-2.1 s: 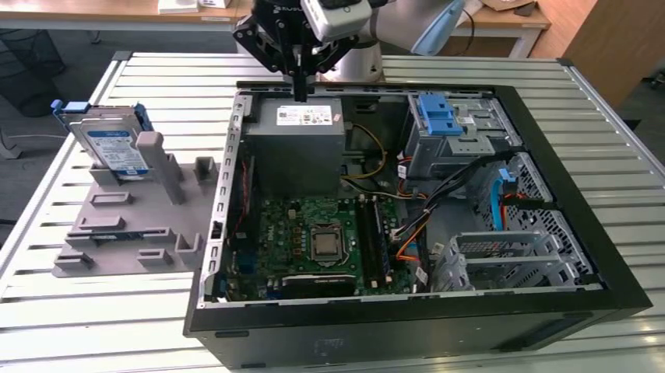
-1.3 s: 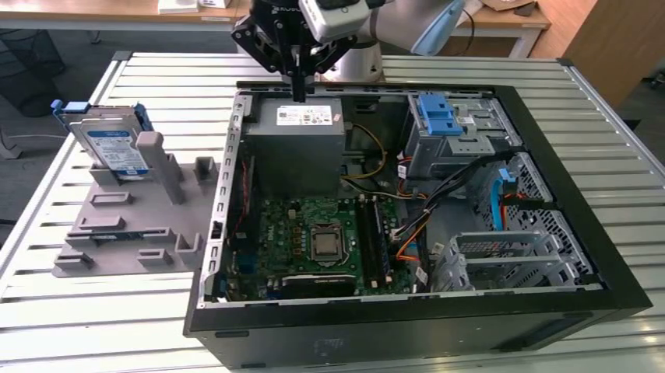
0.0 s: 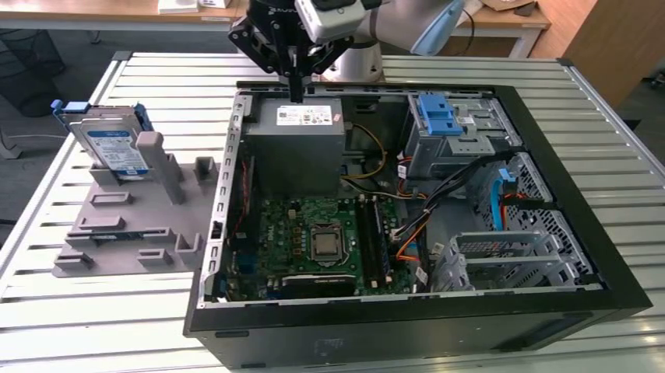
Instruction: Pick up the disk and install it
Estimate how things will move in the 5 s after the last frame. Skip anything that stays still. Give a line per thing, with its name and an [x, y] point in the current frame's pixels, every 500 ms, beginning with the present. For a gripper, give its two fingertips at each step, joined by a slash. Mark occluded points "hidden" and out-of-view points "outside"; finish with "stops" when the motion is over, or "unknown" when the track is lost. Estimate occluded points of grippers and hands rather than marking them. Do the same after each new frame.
gripper: [298, 100]/[298, 100] [291, 101]/[291, 101] [286, 102]/[286, 102] [285, 103]/[285, 103] [284, 103]/[283, 103] [280, 103]/[280, 103] [277, 102]/[277, 102] [273, 102]/[273, 101] [271, 101]/[270, 101] stops

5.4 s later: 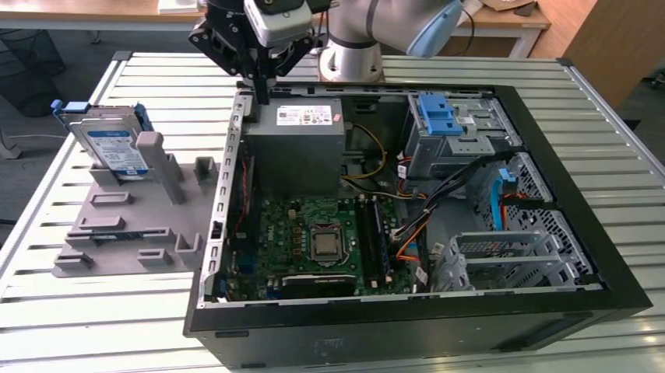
gripper: [265, 101]/[265, 101] [261, 101]/[261, 101] [259, 100]/[259, 100] [259, 100]/[258, 100] [257, 100]/[256, 100] [255, 100]/[255, 100] [254, 100]/[253, 100] stops

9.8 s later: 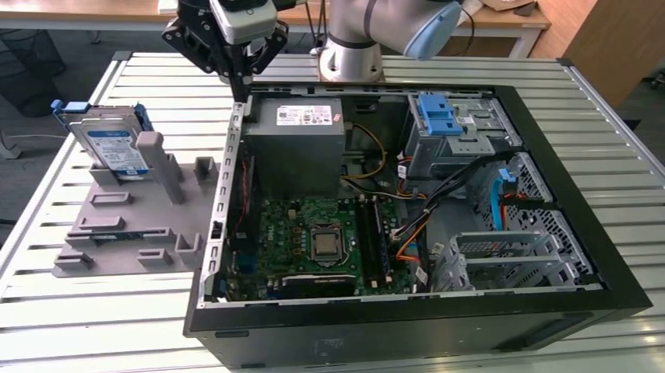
gripper: [244, 99]/[243, 99] [243, 99]/[242, 99] [240, 98]/[240, 98] [232, 97]/[232, 97] [232, 97]/[231, 97] [231, 97]/[231, 97] [229, 97]/[228, 97] [223, 96]/[222, 96] [214, 96]/[214, 96] [208, 95]/[208, 95] [202, 94]/[201, 94]

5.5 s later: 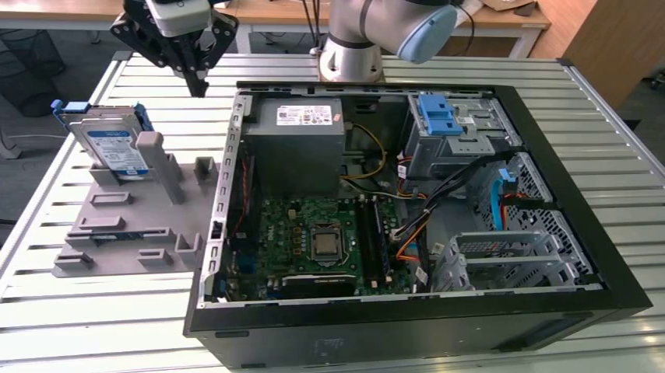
gripper: [201, 94]/[200, 94] [201, 94]/[200, 94] [199, 94]/[198, 94] [194, 94]/[194, 94] [191, 94]/[191, 94] [185, 92]/[185, 92] [183, 92]/[183, 92] [183, 92]/[182, 92] [180, 92]/[179, 92] [177, 92]/[177, 92] [174, 92]/[174, 92]

